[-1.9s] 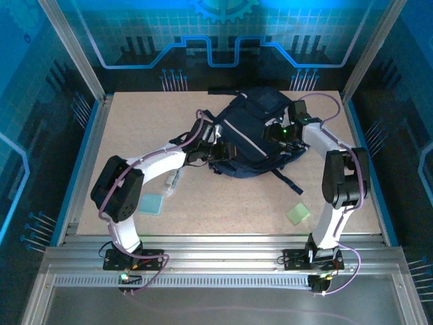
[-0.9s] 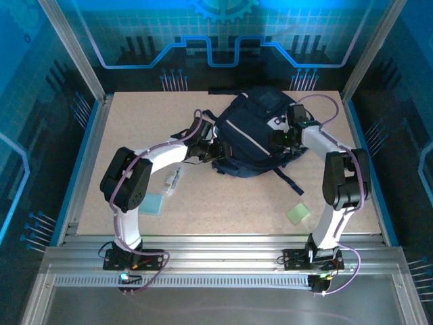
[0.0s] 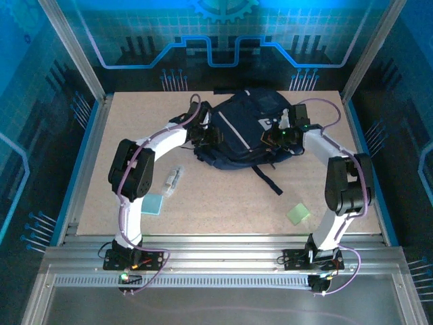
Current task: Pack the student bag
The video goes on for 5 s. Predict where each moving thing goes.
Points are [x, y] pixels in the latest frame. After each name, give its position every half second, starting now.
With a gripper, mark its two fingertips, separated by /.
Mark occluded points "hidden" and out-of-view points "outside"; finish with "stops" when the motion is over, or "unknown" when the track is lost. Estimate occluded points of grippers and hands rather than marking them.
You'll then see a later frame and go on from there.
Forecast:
robot's left gripper: [207, 141]/[219, 139] [224, 138]/[237, 136] [223, 153]/[238, 152] [221, 154]/[237, 153] [219, 151]/[234, 148] [206, 148]/[219, 147] [208, 147]/[223, 145] [214, 150]/[229, 150] [212, 147]/[226, 144] [211, 141]/[225, 140] [186, 134]/[198, 134]
robot's right gripper: [262, 139]/[262, 139] [253, 141]/[253, 141] [248, 140]/[248, 140] [244, 140]/[244, 140] [241, 141]/[241, 141] [241, 141]/[241, 141] [241, 140]/[241, 140] [237, 138]/[237, 138] [235, 139]/[235, 139] [237, 137]/[237, 137] [239, 136]/[239, 136]

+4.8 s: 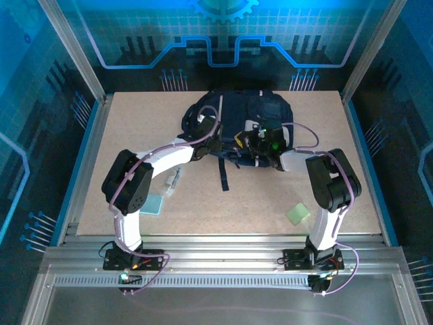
navy blue backpack: [238, 127] [239, 127] [238, 127] [237, 127] [237, 127] [237, 127] [237, 127] [237, 127] [240, 127] [244, 127] [250, 126]
robot's left gripper: [204, 140]/[215, 141] [192, 139]/[206, 138] [213, 149]/[223, 143] [214, 144]/[224, 138] [215, 138]/[227, 135] [208, 149]/[221, 147] [212, 136]/[224, 135] [208, 143]/[220, 142] [208, 137]/[221, 138] [177, 129]/[188, 128] [204, 136]/[216, 139]
robot's right gripper: [237, 137]/[237, 137] [239, 136]/[239, 136] [234, 135]/[234, 135] [233, 135]/[233, 135] [233, 135]/[233, 135] [233, 136]/[233, 136] [233, 136]/[233, 136] [233, 136]/[233, 136] [236, 134]/[236, 134] [237, 134]/[237, 134] [248, 130]/[248, 130]

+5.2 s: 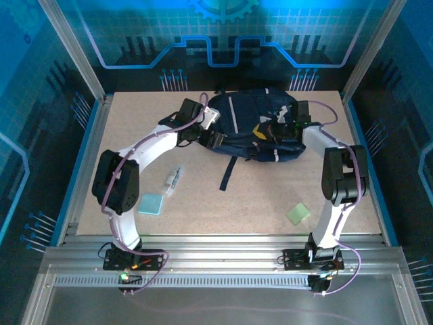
navy blue backpack: [254, 126] [256, 127] [256, 127] [256, 127] [252, 128] [245, 131] [240, 133] [241, 132] [241, 130] [244, 129] [246, 129]
robot's left gripper: [208, 134]/[219, 139] [222, 142]/[231, 151] [223, 136]/[231, 147] [229, 144]/[230, 146] [227, 145]/[227, 145] [236, 153]/[236, 153] [248, 157]/[248, 157] [239, 158]/[239, 158] [207, 143]/[207, 143] [236, 145]/[237, 145] [244, 149]/[244, 149]
robot's right gripper: [255, 131]/[255, 131] [261, 135]/[261, 135] [261, 136]/[261, 136] [261, 136]/[261, 136] [262, 136]/[262, 136] [261, 130]/[263, 132] [255, 140]/[260, 146] [258, 146]/[258, 146] [264, 137]/[264, 137] [270, 128]/[277, 136] [254, 139]/[254, 139]

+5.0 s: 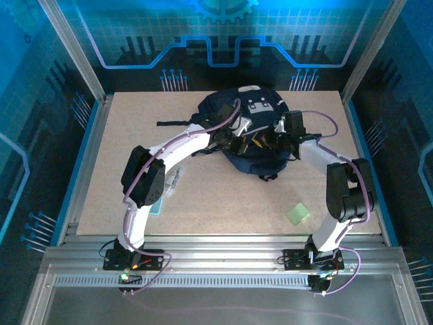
green sticky note pad: [298, 214] [298, 214] [298, 214] [298, 214] [298, 214] [298, 214] [298, 210] [300, 187] [303, 165] [300, 161] [279, 146]
robot's left gripper: [244, 149]/[244, 149] [223, 137]/[223, 137] [201, 142]/[221, 147] [199, 136]/[221, 138] [199, 138]/[221, 140] [199, 136]/[220, 137] [204, 128]/[225, 131] [230, 130]/[245, 144] [241, 136]/[252, 151] [249, 140]/[249, 140] [247, 124]/[247, 124]
robot's right gripper: [254, 139]/[254, 139] [256, 135]/[256, 135] [259, 129]/[277, 141] [285, 187]/[307, 198] [289, 203]/[307, 219] [288, 204]/[302, 218] [292, 208]/[300, 216] [295, 166]/[304, 173] [300, 159]/[308, 166] [298, 157]/[306, 164] [275, 139]/[283, 146]

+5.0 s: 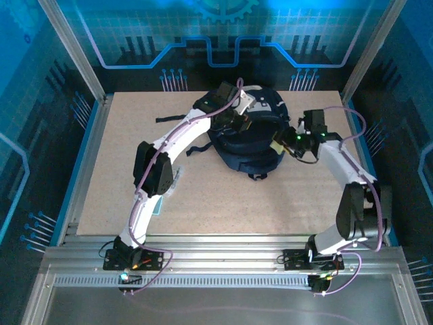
green sticky note pad: [279, 146] [259, 135] [248, 130] hidden hidden hidden hidden hidden hidden hidden hidden
clear plastic stationery case: [173, 181] [173, 181] [173, 181] [173, 181] [173, 181] [173, 181] [175, 174] [202, 151] [223, 134] [239, 131] [280, 136]
robot's left gripper: [247, 124]/[247, 124] [247, 124]/[248, 124] [246, 122]/[247, 122] [225, 121]/[244, 125] [175, 160]/[197, 163] [164, 179]/[179, 179] [168, 177]/[178, 176] [200, 139]/[209, 136] [220, 138]/[226, 133] [219, 141]/[235, 129] [232, 125]/[252, 131]
robot's right gripper: [276, 139]/[283, 147] [256, 125]/[265, 136] [247, 126]/[251, 131] [257, 134]/[271, 143] [259, 150]/[278, 159] [258, 154]/[278, 163] [254, 152]/[273, 161] [225, 153]/[239, 155] [221, 148]/[232, 147] [226, 144]/[229, 143] [278, 142]/[281, 143]

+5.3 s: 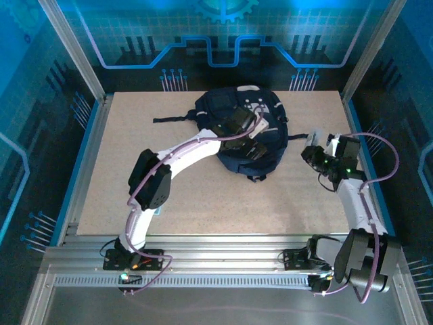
navy blue backpack: [243, 130] [243, 130] [243, 130] [243, 130] [242, 130] [239, 130] [236, 129] stops
clear plastic stationery case: [312, 145] [310, 146] [303, 148] [276, 145] [255, 130] [247, 129] [239, 129] [241, 130] hidden hidden hidden
robot's left gripper: [245, 135]/[260, 149] [247, 138]/[257, 152] [252, 141]/[252, 141] [253, 124]/[253, 124] [253, 119]/[253, 120] [244, 111]/[244, 111] [243, 110]/[244, 110] [244, 116]/[245, 117] [211, 123]/[232, 127] [144, 177]/[169, 170] [132, 209]/[152, 194]
robot's right gripper: [303, 152]/[306, 154] [303, 155]/[305, 157] [299, 156]/[301, 159] [270, 155]/[271, 158] [248, 130]/[249, 133] [235, 119]/[242, 132] [232, 120]/[235, 124] [248, 128]/[256, 138] [263, 137]/[278, 146] [256, 146]/[272, 155] [253, 148]/[270, 157]

